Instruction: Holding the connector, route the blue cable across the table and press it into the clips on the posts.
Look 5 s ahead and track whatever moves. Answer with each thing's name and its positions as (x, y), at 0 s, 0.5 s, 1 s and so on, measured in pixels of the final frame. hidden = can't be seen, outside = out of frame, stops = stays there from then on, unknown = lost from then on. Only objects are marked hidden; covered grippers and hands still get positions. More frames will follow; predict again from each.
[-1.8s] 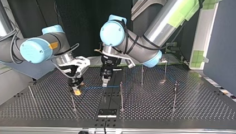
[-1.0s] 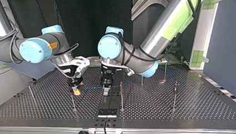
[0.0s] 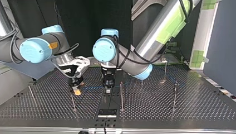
robot's left gripper: (108, 92) (110, 82) (112, 76) (113, 68) (114, 56) (110, 60) (108, 63) (110, 66) (109, 68) (112, 74) (113, 76)
robot's right gripper: (81, 89) (83, 85) (85, 77) (87, 67) (84, 60) (84, 58) (82, 58) (82, 61) (81, 63) (78, 65) (76, 68)

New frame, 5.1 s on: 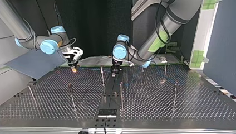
robot's left gripper: (114, 76) (113, 74) (111, 71) (102, 60) (95, 61) (91, 61) (91, 63) (89, 67) (90, 72) stops
robot's right gripper: (77, 68) (76, 71) (75, 71) (76, 71) (73, 72) (69, 72) (68, 72) (69, 72) (69, 72) (69, 72) (67, 74)

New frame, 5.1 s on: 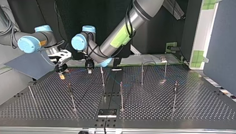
blue cable: (130, 77) (128, 78) (126, 79) (125, 79) (124, 80) stops
robot's left gripper: (90, 73) (86, 74) (81, 75) (79, 81) (80, 85) (81, 91) (83, 92) stops
robot's right gripper: (65, 75) (59, 78) (52, 81) (51, 82) (49, 85) (51, 85) (51, 87) stops

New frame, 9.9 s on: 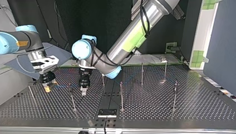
robot's left gripper: (83, 92) (83, 92) (83, 92) (83, 92) (83, 92) (83, 92) (83, 92) (83, 92) (85, 94) (87, 96) (87, 97)

